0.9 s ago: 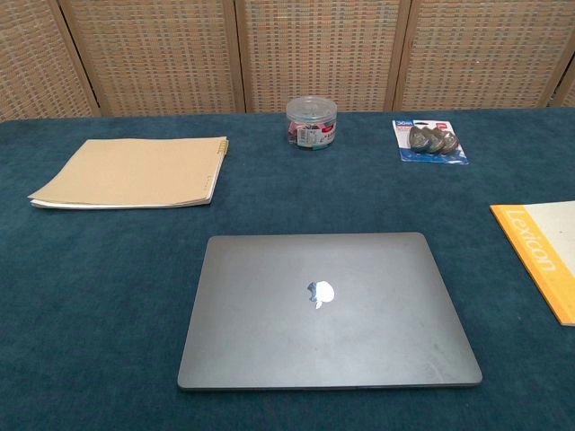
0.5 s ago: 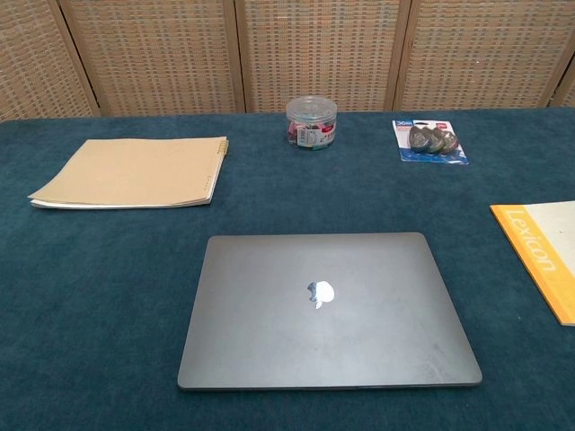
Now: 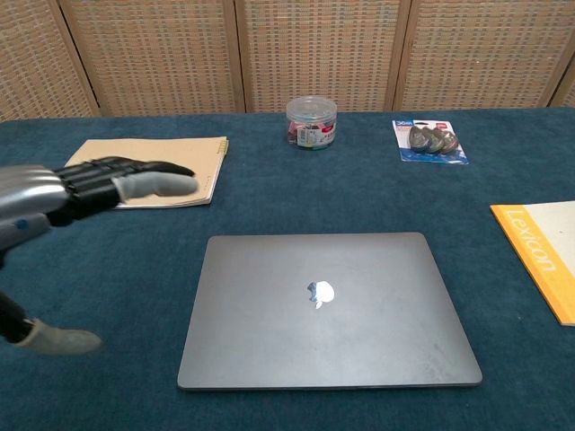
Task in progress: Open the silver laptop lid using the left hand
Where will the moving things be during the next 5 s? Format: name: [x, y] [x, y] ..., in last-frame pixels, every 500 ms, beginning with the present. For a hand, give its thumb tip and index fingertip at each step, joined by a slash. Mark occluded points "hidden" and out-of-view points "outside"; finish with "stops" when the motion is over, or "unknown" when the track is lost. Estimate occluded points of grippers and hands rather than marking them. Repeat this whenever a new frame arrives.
silver laptop: [326, 312] [326, 312] [326, 312] [326, 312] [326, 311] [326, 307] [329, 299] [331, 274] [324, 238] [322, 226] [325, 222]
left robot hand: [99, 342]/[197, 186] [267, 391]/[390, 276] [293, 397]/[410, 296] [312, 398]/[425, 306] [321, 398]/[432, 304] [326, 394]/[433, 302] [339, 373]/[434, 294] [346, 319]/[423, 252] [327, 257]/[383, 191] [327, 231]/[376, 166] [332, 216]/[381, 150]

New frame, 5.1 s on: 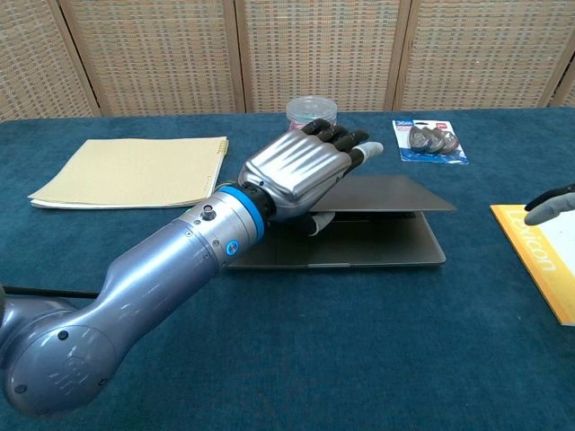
silver laptop: [325, 221] [325, 221] [324, 221] [324, 222] [325, 213] [326, 193] [325, 176] [324, 165] [323, 162] stops
left robot hand: [333, 213]/[382, 147] [332, 192]/[380, 127] [326, 184]/[374, 118] [329, 182]/[376, 115] [328, 165]/[377, 98] [332, 137]/[378, 73] [332, 110]/[375, 46] [312, 83]/[351, 19] [288, 71]/[324, 8] [267, 61]/[302, 1] [254, 61]/[287, 1]
right robot hand: [573, 246]/[526, 221] [523, 260]/[459, 245] [472, 261]/[416, 254] [457, 265]/[407, 262] [455, 271]/[406, 271] [438, 274]/[388, 278] [428, 273]/[377, 278] [425, 275]/[376, 280] [424, 276]/[376, 282] [426, 277]/[378, 284] [428, 276]/[379, 286]

